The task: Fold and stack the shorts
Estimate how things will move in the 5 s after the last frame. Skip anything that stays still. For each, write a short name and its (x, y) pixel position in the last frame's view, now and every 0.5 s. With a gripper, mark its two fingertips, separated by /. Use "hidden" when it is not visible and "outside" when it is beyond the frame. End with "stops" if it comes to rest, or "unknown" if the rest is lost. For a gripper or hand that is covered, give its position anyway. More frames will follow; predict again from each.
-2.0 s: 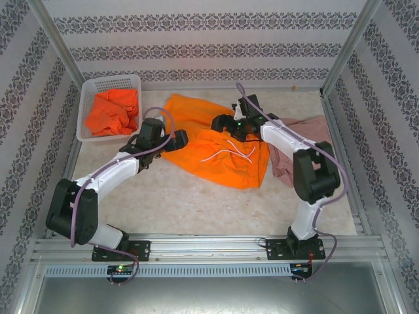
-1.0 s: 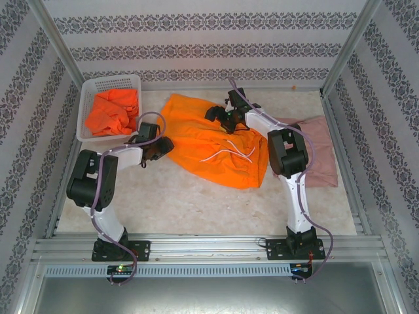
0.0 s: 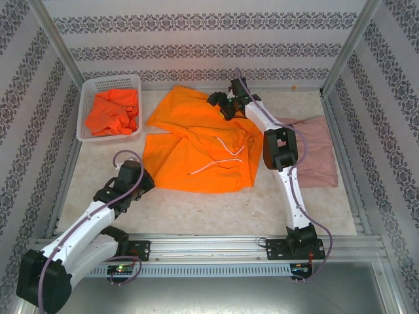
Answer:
robot's left gripper: (149, 179)/(150, 178) (140, 178)/(154, 168) (142, 177)/(158, 164) (146, 181)/(162, 168) (144, 182)/(160, 169) (135, 179)/(151, 165) (129, 192)/(142, 178) (132, 195)/(142, 185) (137, 187)/(140, 184) (137, 168)/(137, 168) (139, 170)/(139, 170)
robot's right gripper: (209, 103)/(219, 113) (207, 85)/(219, 98) (225, 108)/(240, 119) (231, 123)/(246, 134) (238, 120)/(254, 129) (237, 115)/(252, 124) (232, 90)/(248, 100) (237, 110)/(253, 119) (241, 118)/(256, 128) (247, 153)/(260, 162) (248, 166)/(258, 175)

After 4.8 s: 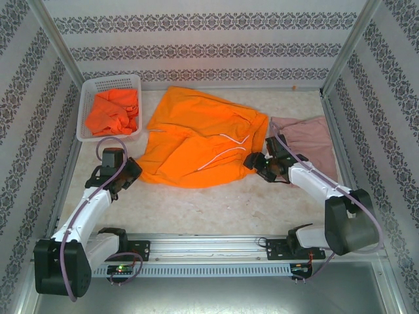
orange drawstring shorts: (200, 139) (200, 139) (200, 139) (197, 134) (194, 128) (187, 140) (191, 149) (196, 149) stops
robot's left gripper: (138, 169)/(138, 169) (139, 170)/(139, 170) (140, 170)/(140, 170) (139, 168)/(139, 167) (126, 131)/(126, 131) (116, 119)/(116, 119) (127, 128)/(128, 128) (134, 124)/(134, 124) (139, 107)/(150, 100) (145, 109)/(161, 96) (166, 151)/(181, 139)
robot's right gripper: (247, 164)/(259, 173) (247, 168)/(257, 176) (246, 167)/(254, 173) (255, 166)/(255, 166) (260, 141)/(260, 142) (261, 143)/(261, 143) (260, 139)/(261, 140) (260, 131)/(260, 131) (256, 109)/(263, 119) (235, 101)/(246, 114) (221, 113)/(232, 125)

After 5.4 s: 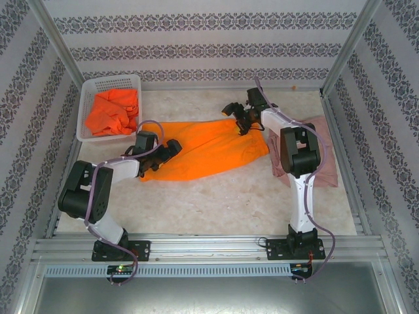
orange drawstring shorts: (198, 149) (196, 159) (194, 166) (194, 166) (193, 167) (193, 167) (193, 167) (193, 167) (193, 167) (189, 168) (186, 169)
robot's left gripper: (164, 160)/(179, 148) (153, 173)/(168, 160) (143, 168)/(160, 155) (139, 189)/(156, 176) (139, 189)/(156, 176) (138, 189)/(155, 176) (145, 155)/(162, 146) (217, 135)/(225, 134) (250, 156)/(253, 156) (236, 169)/(238, 169) (234, 170)/(235, 169)
robot's right gripper: (225, 114)/(235, 128) (221, 132)/(232, 146) (196, 122)/(209, 134) (179, 132)/(193, 143) (180, 132)/(193, 145) (193, 100)/(205, 114) (242, 121)/(259, 124) (255, 135)/(273, 138) (265, 141)/(280, 148) (254, 150)/(269, 157) (238, 160)/(253, 164)

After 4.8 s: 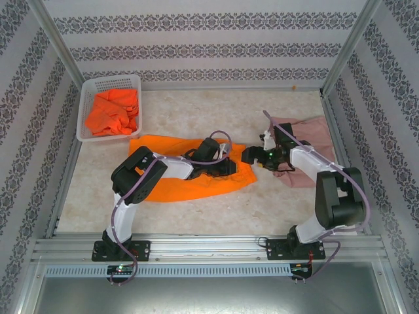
orange drawstring shorts: (186, 169) (185, 169) (184, 170) (184, 170) (196, 166) (226, 159) (238, 156) (233, 158) (228, 160) stops
robot's left gripper: (234, 170)/(236, 170) (233, 170)/(235, 169) (232, 169)/(233, 169) (226, 164)/(231, 163) (192, 142)/(204, 139) (176, 152)/(191, 149) (185, 158)/(191, 157) (195, 170)/(196, 169) (200, 170)/(201, 170) (201, 169)/(202, 169) (190, 166)/(201, 162)
robot's right gripper: (242, 160)/(258, 165) (239, 162)/(253, 165) (236, 162)/(246, 164) (238, 162)/(238, 162) (250, 150)/(250, 150) (278, 130)/(279, 130) (282, 117)/(282, 117) (263, 119)/(264, 119) (236, 131)/(236, 131) (214, 143)/(214, 143) (192, 143)/(209, 149)

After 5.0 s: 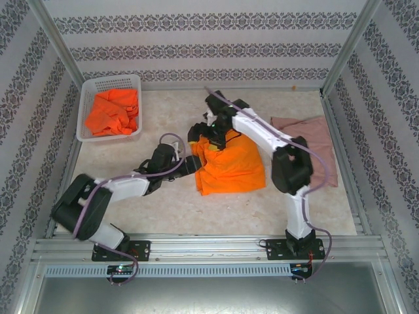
orange drawstring shorts: (228, 162) (228, 162) (229, 162) (230, 159) (221, 157) (215, 164) stops
robot's left gripper: (190, 165)/(200, 162) (190, 148)/(203, 144) (201, 161)/(212, 156) (213, 154)/(213, 154) (207, 142)/(208, 142) (188, 176)/(192, 174) (187, 144)/(196, 141) (189, 161)/(194, 158) (182, 155)/(187, 152) (193, 159)/(201, 156) (195, 183)/(202, 180)
robot's right gripper: (192, 143)/(209, 148) (223, 125)/(236, 138) (235, 131)/(247, 145) (237, 132)/(249, 147) (244, 130)/(255, 146) (224, 149)/(238, 163) (211, 149)/(225, 161) (212, 161)/(226, 174) (213, 160)/(226, 173) (206, 127)/(218, 140) (200, 131)/(211, 144)

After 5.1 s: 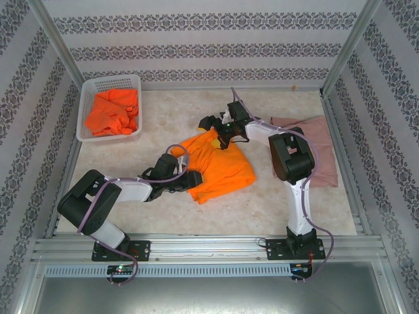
orange drawstring shorts: (214, 165) (215, 164) (222, 158) (229, 152) (229, 152) (229, 152) (230, 151) (244, 145) (269, 143) (285, 133) (294, 132)
robot's left gripper: (196, 183)/(203, 180) (197, 168)/(206, 167) (194, 166)/(204, 165) (203, 153)/(211, 154) (202, 157)/(210, 157) (202, 162)/(209, 162) (201, 161)/(211, 161) (193, 148)/(209, 149) (190, 153)/(207, 153) stops
robot's right gripper: (199, 129)/(211, 143) (211, 117)/(224, 128) (234, 128)/(249, 132) (241, 145)/(258, 148) (244, 142)/(260, 145) (246, 145)/(257, 147) (251, 148)/(251, 148) (262, 135)/(262, 135) (283, 128)/(283, 128) (296, 117)/(296, 117) (311, 116)/(312, 116)

